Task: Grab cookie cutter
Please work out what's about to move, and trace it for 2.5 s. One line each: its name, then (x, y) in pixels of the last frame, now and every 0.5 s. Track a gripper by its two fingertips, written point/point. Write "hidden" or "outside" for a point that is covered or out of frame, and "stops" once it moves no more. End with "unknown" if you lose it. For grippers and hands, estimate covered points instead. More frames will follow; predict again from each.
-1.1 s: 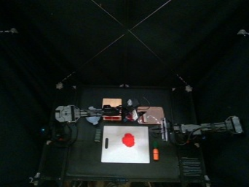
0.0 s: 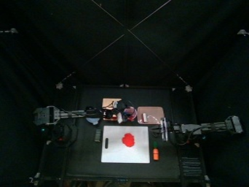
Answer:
robot's left gripper: (131, 108)/(133, 116) (131, 108)/(133, 117) (126, 113)/(127, 122) (118, 117)/(117, 126) (115, 122)/(114, 132) (115, 123)/(114, 132)
robot's right gripper: (150, 131)/(150, 131) (150, 131)/(150, 131) (149, 131)/(149, 131) (148, 133)/(148, 133) (146, 135)/(146, 134) (150, 138)/(150, 132)

